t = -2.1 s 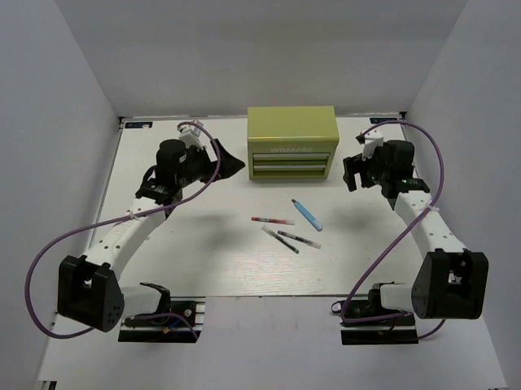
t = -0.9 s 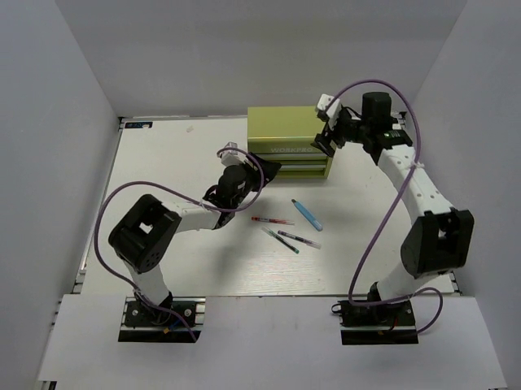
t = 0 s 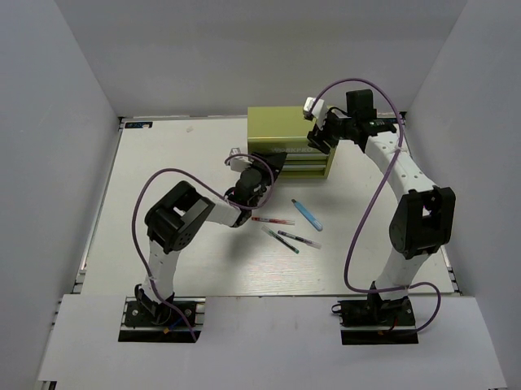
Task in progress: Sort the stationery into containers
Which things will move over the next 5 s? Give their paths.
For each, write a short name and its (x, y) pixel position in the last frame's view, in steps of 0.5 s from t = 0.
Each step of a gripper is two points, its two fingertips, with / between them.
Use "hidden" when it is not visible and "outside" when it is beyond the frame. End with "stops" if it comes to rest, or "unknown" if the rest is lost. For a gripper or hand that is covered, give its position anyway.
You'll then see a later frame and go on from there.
robot's left gripper: (278, 162)/(284, 153) (282, 162)/(286, 153) (282, 160)/(284, 153) (283, 156)/(284, 152) (284, 154)/(284, 153) (285, 162)/(285, 160) (285, 173)/(285, 172) (286, 186)/(291, 177) (278, 202)/(283, 191) (258, 200)/(266, 188) (237, 200)/(259, 191)
robot's right gripper: (308, 144)/(315, 128) (309, 145)/(315, 129) (310, 146)/(315, 130) (311, 146)/(315, 130) (311, 146)/(315, 130) (311, 142)/(315, 128) (311, 142)/(315, 128) (310, 144)/(316, 126) (318, 157)/(325, 137) (323, 210)/(323, 207) (314, 228)/(321, 215)

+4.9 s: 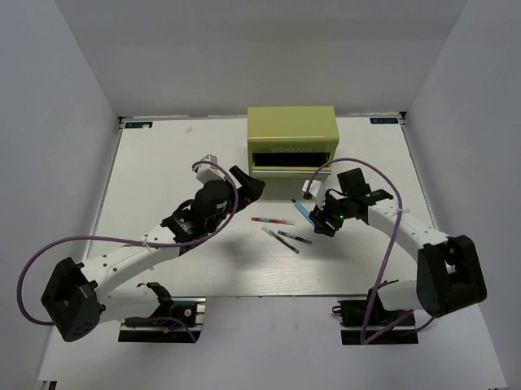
blue highlighter: (308, 215) (308, 215) (308, 215) (303, 215) (290, 182) (294, 168) (302, 164) (302, 164) hidden hidden hidden
robot's left gripper: (242, 194)/(262, 183) (228, 210)/(251, 201) (228, 218)/(252, 211) (236, 216)/(260, 209) (247, 216)/(266, 199) (255, 221)/(266, 198) (263, 222)/(272, 198) (265, 219)/(273, 200) (243, 228)/(258, 207) (237, 226)/(254, 207) (239, 222)/(257, 206)
robot's right gripper: (315, 230)/(320, 217) (309, 222)/(319, 211) (309, 222)/(315, 216) (311, 224)/(313, 220) (300, 187)/(301, 182) (301, 163)/(301, 158) (304, 159)/(305, 147) (306, 165)/(306, 165) (300, 192)/(300, 192) (302, 169)/(302, 169) (303, 161)/(303, 160)

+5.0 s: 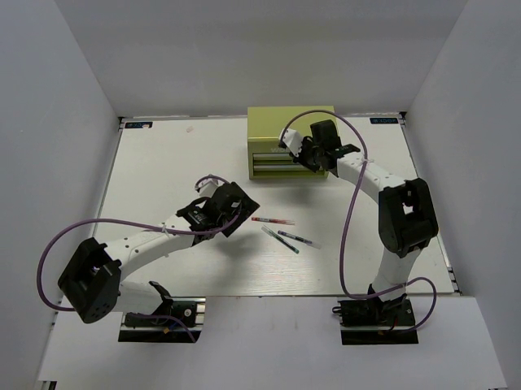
robot's left gripper: (239, 222)/(257, 206) (256, 206)/(258, 204) (279, 188)/(287, 178) (283, 178)/(289, 168) (282, 177)/(287, 166) (285, 168)/(288, 157) (285, 169)/(288, 161) (287, 165)/(288, 161) (286, 167)/(287, 164) (287, 176)/(287, 173) (285, 188)/(288, 178)
robot's right gripper: (303, 161)/(303, 160) (297, 181)/(298, 166) (299, 148)/(305, 123) (301, 145)/(308, 124) (303, 143)/(307, 128) (303, 143)/(307, 129) (303, 143)/(307, 129) (304, 142)/(307, 130) (304, 142)/(306, 131) (304, 142)/(307, 130) (303, 144)/(309, 126)

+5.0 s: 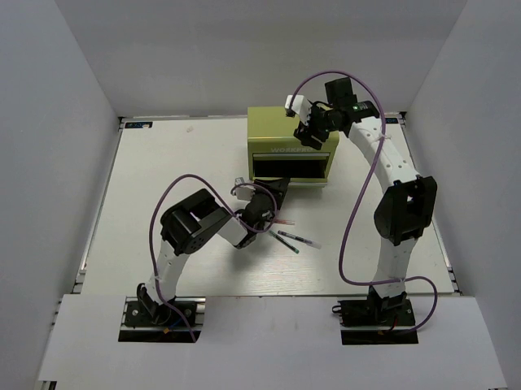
purple pen: (299, 239) (299, 239) (299, 239) (299, 239) (299, 239) (299, 237) (300, 230) (291, 181) (290, 173) hidden hidden
robot's left gripper: (285, 188)/(288, 178) (279, 189)/(285, 173) (274, 208)/(287, 191) (249, 206)/(269, 196) (230, 216)/(254, 208) (230, 219)/(254, 211) (238, 222)/(260, 212) (251, 229)/(267, 214) (255, 224)/(267, 208) (262, 217)/(271, 203) (260, 222)/(267, 211)
robot's right gripper: (303, 144)/(309, 126) (306, 151)/(313, 127) (316, 197)/(321, 171) (311, 244)/(310, 235) (306, 247)/(307, 236) (303, 240)/(304, 232) (307, 236)/(307, 236) (296, 182)/(296, 182) (297, 170)/(298, 167) (298, 170)/(300, 164) (303, 191)/(305, 185)

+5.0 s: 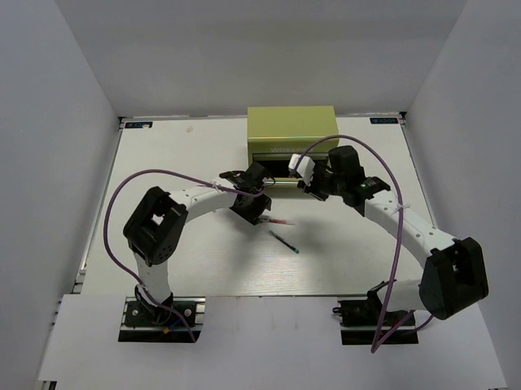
red pen: (273, 220) (273, 219) (271, 224) (284, 190) (295, 174) (297, 172) (298, 166) (298, 166) (298, 166) (298, 166) hidden
green pen: (281, 240) (281, 240) (281, 240) (281, 240) (281, 240) (281, 240) (281, 240) (281, 240) (281, 240) (283, 244) (288, 206)
robot's left gripper: (260, 221)/(268, 210) (261, 222)/(267, 215) (262, 221)/(264, 220) (273, 187)/(274, 185) (282, 171)/(283, 169) (285, 168)/(287, 159) (281, 180)/(286, 165) (231, 215)/(245, 196) (211, 225)/(226, 207) stops
robot's right gripper: (302, 188)/(304, 183) (304, 195)/(306, 190) (307, 198)/(311, 191) (311, 201)/(316, 190) (319, 196)/(325, 186) (324, 198)/(331, 188) (316, 214)/(321, 201) (295, 248)/(297, 231) (283, 248)/(289, 233) (281, 242)/(282, 240) (288, 207)/(288, 205)

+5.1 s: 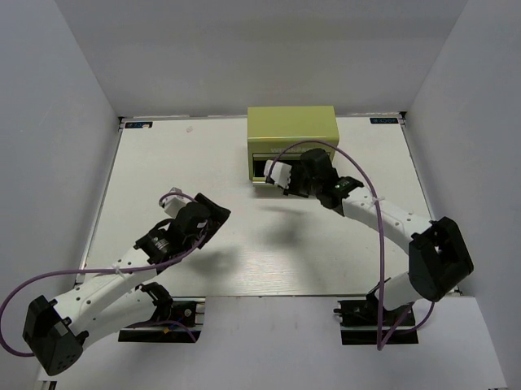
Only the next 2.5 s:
green pen: (289, 191) (285, 174) hidden hidden hidden hidden
robot's left gripper: (212, 229)/(228, 211) (213, 229)/(229, 211) (214, 229)/(231, 212) (215, 230)/(231, 213) (216, 230)/(233, 214) (219, 225)/(238, 211)
robot's right gripper: (289, 182)/(290, 180) (287, 168)/(289, 158) (284, 182)/(284, 182) (286, 186)/(286, 186) (293, 169)/(293, 169) (288, 180)/(293, 165)

